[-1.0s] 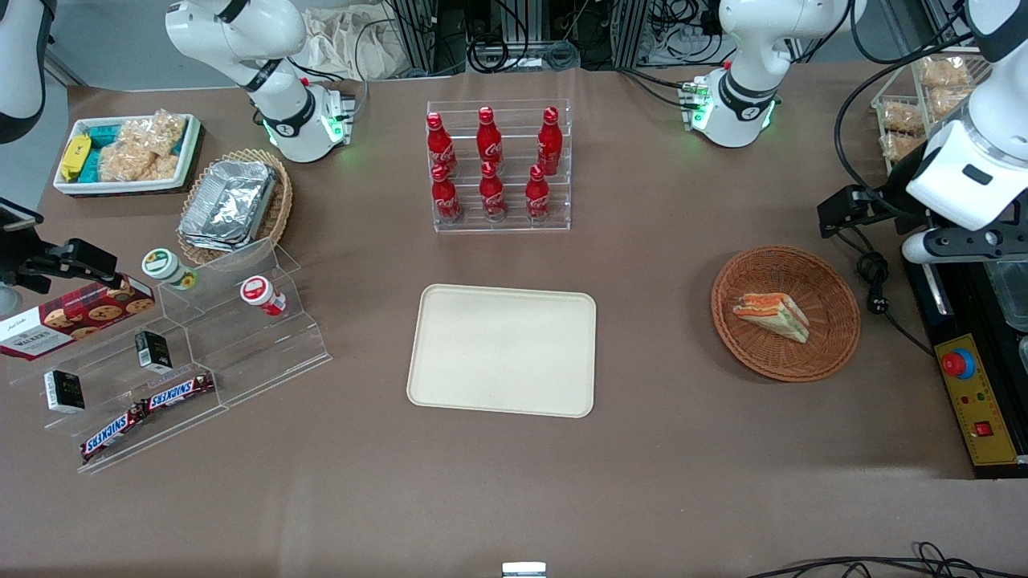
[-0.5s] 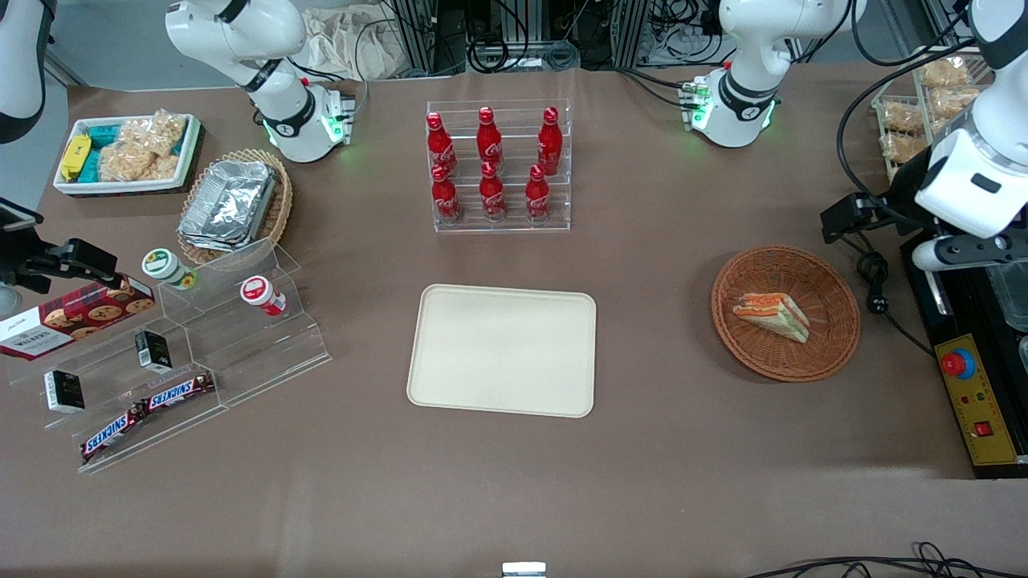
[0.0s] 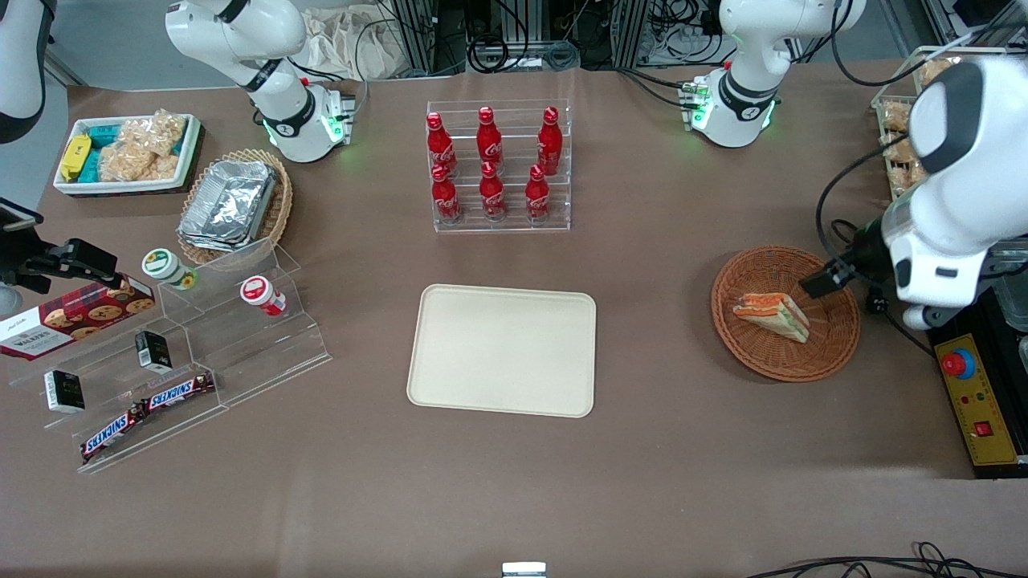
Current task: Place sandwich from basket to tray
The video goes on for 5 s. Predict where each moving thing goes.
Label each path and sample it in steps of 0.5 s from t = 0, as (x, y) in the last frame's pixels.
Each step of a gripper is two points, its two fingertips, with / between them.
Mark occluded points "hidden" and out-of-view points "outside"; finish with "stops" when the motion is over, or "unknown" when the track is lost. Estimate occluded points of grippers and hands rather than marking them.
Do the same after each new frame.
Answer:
wrapped triangular sandwich: (773, 315) (773, 315) (773, 315) (773, 315) (760, 311) (698, 310) (629, 337) (596, 350) (573, 351) (564, 352) (564, 352)
gripper: (811, 297)/(852, 263) (774, 330)/(797, 293) (776, 328)/(795, 292) (772, 330)/(783, 305) (779, 317)/(785, 306) (680, 299)/(689, 294) (613, 322)/(622, 323) (570, 333)/(579, 335) (561, 338)/(572, 340) (575, 352)/(619, 355) (666, 325)/(722, 319)

